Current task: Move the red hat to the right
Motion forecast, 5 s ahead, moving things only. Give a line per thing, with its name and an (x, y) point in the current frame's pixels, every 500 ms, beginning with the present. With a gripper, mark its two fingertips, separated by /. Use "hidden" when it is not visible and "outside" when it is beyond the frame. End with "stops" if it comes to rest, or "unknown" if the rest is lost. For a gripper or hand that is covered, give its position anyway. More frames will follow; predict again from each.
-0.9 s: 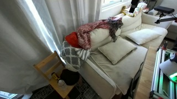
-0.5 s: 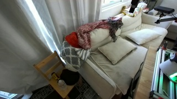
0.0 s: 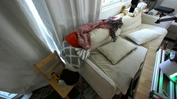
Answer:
gripper: (134, 8)/(131, 13) (113, 8)/(109, 12) (93, 15)/(87, 18) (86, 20)/(80, 23) (84, 22)/(78, 25) (83, 24)/(76, 27) (80, 33)/(73, 37) (78, 35)/(71, 38) (76, 34)/(70, 38) (75, 35)/(71, 37) (73, 35)/(73, 35)

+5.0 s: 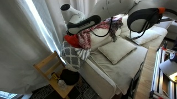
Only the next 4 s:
red hat: (73, 40) (70, 37) (63, 22) (78, 11) (91, 11) (101, 12) (104, 14) (104, 19) (104, 20)
gripper: (73, 35)/(73, 35) (69, 32)/(69, 33) (64, 15)/(63, 15) (80, 2)/(79, 2) (95, 3)/(94, 3) (103, 7)/(102, 7) (105, 9)/(104, 9) (101, 11)/(97, 12) (96, 13)/(90, 14)

